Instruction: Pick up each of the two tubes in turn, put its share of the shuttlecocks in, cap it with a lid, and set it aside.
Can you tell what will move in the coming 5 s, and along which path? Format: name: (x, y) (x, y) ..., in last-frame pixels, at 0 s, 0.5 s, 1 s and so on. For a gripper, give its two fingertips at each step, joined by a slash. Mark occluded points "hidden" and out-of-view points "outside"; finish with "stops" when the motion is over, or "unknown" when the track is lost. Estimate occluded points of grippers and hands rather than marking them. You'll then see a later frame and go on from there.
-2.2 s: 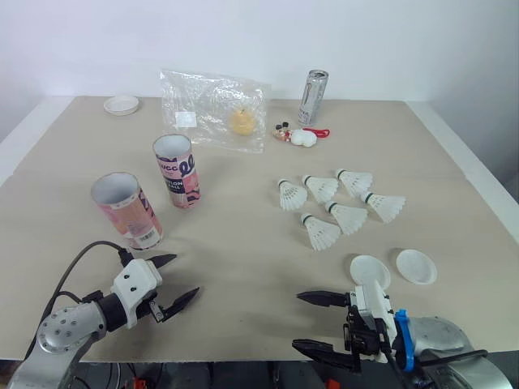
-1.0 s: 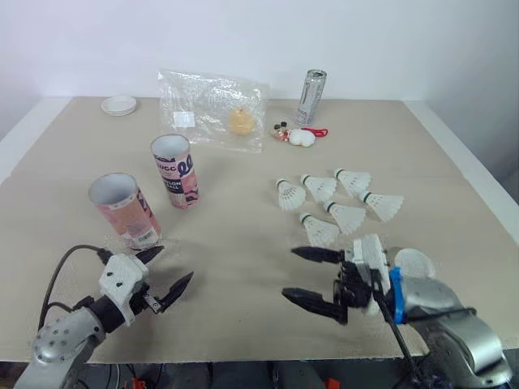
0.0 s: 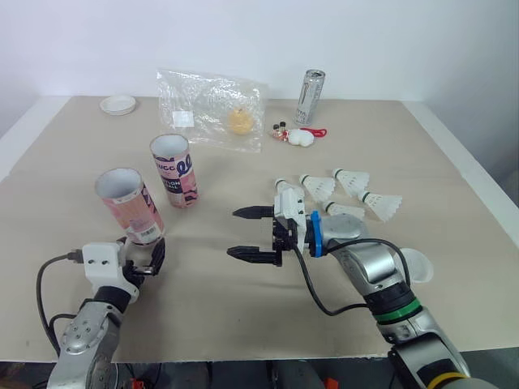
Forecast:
pink shuttlecock tube: (131, 207) (127, 204) (130, 202) (132, 202) (133, 203) (190, 226) (228, 240) (233, 238) (235, 238) (237, 236) (241, 229)
white shuttlecock: hidden hidden hidden hidden hidden hidden (320, 232) (320, 232) (319, 231) (313, 219) (302, 194)
left gripper: (126, 236)/(163, 237) (122, 223)/(161, 224) (129, 213)/(167, 218) (132, 212)/(167, 219) (134, 212)/(167, 220) (186, 231)/(200, 254) (220, 241)/(222, 274) (223, 240)/(226, 273) (224, 240)/(227, 274) (227, 239)/(230, 273) (232, 235)/(235, 267)
right gripper: (232, 213)/(226, 251) (230, 214)/(225, 252) (231, 213)/(226, 251) (233, 211)/(226, 249) (234, 210)/(225, 247) (277, 225)/(257, 253) (311, 236)/(282, 256) (323, 237)/(292, 249) (321, 231)/(296, 238) (315, 221)/(299, 226) (302, 199)/(292, 207)

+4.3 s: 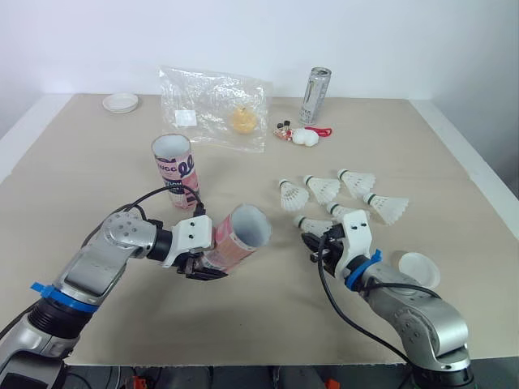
pink shuttlecock tube: (236, 238) (240, 232) (243, 225) (242, 223) (237, 223) (230, 225) (227, 226) (231, 226) (232, 226) (237, 224) (240, 222)
white shuttlecock: (317, 229) (306, 204) (295, 179) (278, 181) (255, 200) (238, 212) (235, 213) (239, 213) (241, 213) (244, 212) (247, 211)
white shuttlecock: (291, 195) (291, 195) (291, 195) (291, 195) (291, 195) (291, 195) (291, 195) (289, 193) (284, 183) (284, 171) (281, 174)
left gripper: (225, 241)/(229, 275) (230, 236)/(233, 269) (234, 232)/(237, 264) (234, 230)/(237, 262) (229, 231)/(233, 262) (223, 231)/(226, 263) (219, 232)/(222, 264) (223, 232)/(226, 264) (225, 233)/(228, 264) (229, 232)/(232, 263) (232, 230)/(235, 262)
right gripper: (319, 229)/(302, 234) (307, 207)/(295, 215) (295, 185)/(288, 195) (294, 175)/(284, 189) (300, 173)/(281, 192) (297, 183)/(272, 202) (285, 197)/(260, 208) (278, 190)/(262, 195) (275, 183)/(268, 185) (284, 174)/(277, 180) (306, 176)/(295, 190)

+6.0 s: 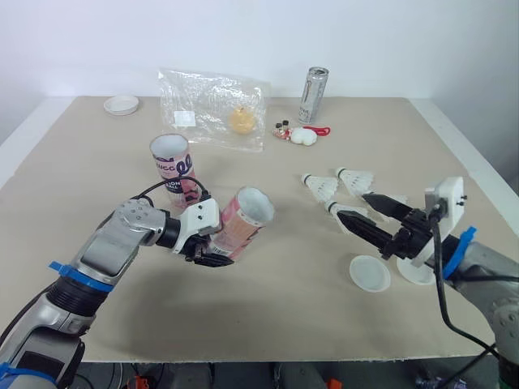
pink shuttlecock tube: (241, 223) (244, 224) (244, 225) (245, 224) (247, 223) stops
white shuttlecock: (347, 217) (347, 217) (349, 217) (337, 208) (314, 194) (292, 180) (264, 203) (261, 208) hidden hidden (259, 208)
right gripper: (362, 195)/(337, 213) (359, 212)/(331, 225) (355, 216)/(326, 223) (339, 208)/(315, 214) (314, 198)/(300, 207) (289, 189)/(285, 200) (271, 187)/(278, 216) (307, 119)/(301, 169) (267, 190)/(266, 207) (248, 221)/(249, 224) (266, 199)/(267, 203)

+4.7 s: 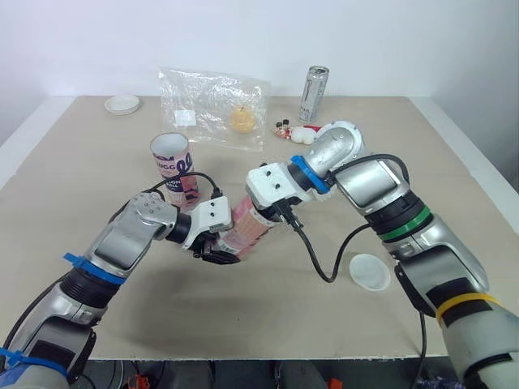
pink shuttlecock tube: (249, 224) (249, 223) (257, 226) (265, 229) (271, 232) stops
white shuttlecock: hidden (259, 208) (264, 213) (269, 217) (272, 220) (272, 219) (272, 218) (272, 218) (273, 218) (272, 217) hidden
white plastic lid: (370, 273) (370, 273) (370, 273) (370, 273) (370, 273) (373, 272) (364, 253) (322, 214) (284, 200) (283, 203) (275, 208)
left gripper: (238, 229)/(241, 260) (241, 229)/(246, 259) (253, 230)/(259, 261) (265, 232)/(272, 263) (274, 233)/(283, 264) stops
right gripper: (246, 222)/(247, 225) (279, 183)/(281, 189) (315, 202)/(312, 215) (350, 221)/(343, 242) (377, 237)/(368, 265) (373, 247)/(369, 264) (362, 235)/(361, 239) (319, 192)/(319, 197) (278, 174)/(278, 181) (272, 180)/(272, 186) (263, 187)/(264, 193)

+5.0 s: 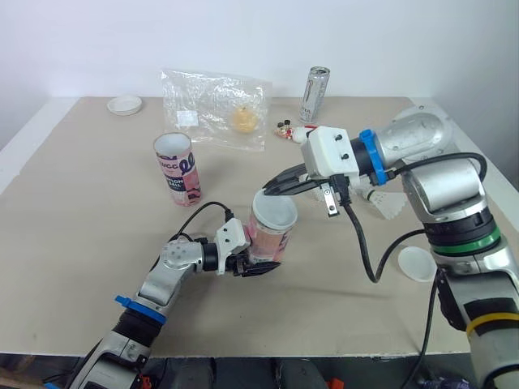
pink shuttlecock tube: (271, 229) (271, 229) (271, 229) (270, 228) (268, 228) (267, 227) (265, 227) (263, 227) (261, 226) stops
white plastic lid: (275, 208) (274, 207) (275, 209) (273, 207) (271, 207) (269, 206) (267, 206) (265, 207) (263, 207) stops
left gripper: (272, 232)/(281, 263) (272, 232)/(281, 262) (272, 232)/(281, 262) (271, 231)/(280, 261) (270, 230)/(279, 260) (269, 229)/(278, 259) (266, 229)/(276, 260) (262, 229)/(273, 261) (255, 229)/(266, 262) (235, 231)/(247, 264) (228, 237)/(241, 272)
right gripper: (263, 187)/(264, 193) (265, 186)/(266, 192) (265, 187)/(268, 197) (259, 180)/(269, 206) (257, 192)/(263, 207) (255, 203)/(257, 207) (280, 207)/(278, 223) (305, 210)/(300, 238) (317, 217)/(310, 254) (283, 233)/(277, 268) (266, 231)/(262, 265)

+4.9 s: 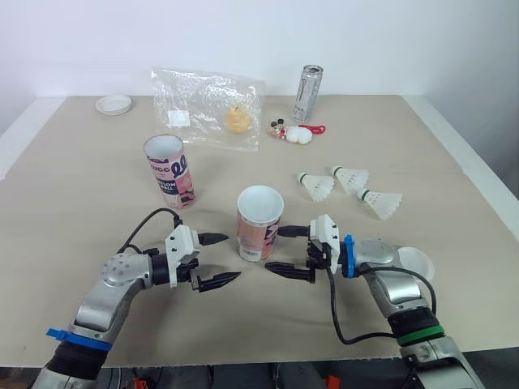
pink shuttlecock tube: (259, 224) (256, 226) (253, 227) (249, 229) (249, 229) (251, 229) (286, 210) (465, 191) (497, 217) (498, 223) (493, 228)
white plastic lid: (261, 204) (257, 206) (254, 208) (248, 210) (247, 210) (250, 209) (293, 183) (499, 166) (517, 197) (517, 205) (517, 210)
left gripper: (229, 237)/(242, 272) (227, 237)/(240, 273) (225, 238)/(239, 273) (224, 239)/(238, 274) (224, 239)/(238, 273) (224, 237)/(238, 271) (231, 235)/(244, 271) (261, 242)/(265, 285) (265, 242)/(270, 284) (265, 240)/(271, 282) (264, 238)/(272, 280)
right gripper: (268, 231)/(264, 265) (257, 231)/(252, 265) (245, 231)/(239, 265) (238, 232)/(231, 266) (237, 232)/(230, 266) (238, 232)/(231, 264) (266, 213)/(253, 239) (438, 194)/(401, 200) (477, 220)/(442, 225) (479, 226)/(443, 231) (474, 232)/(440, 238)

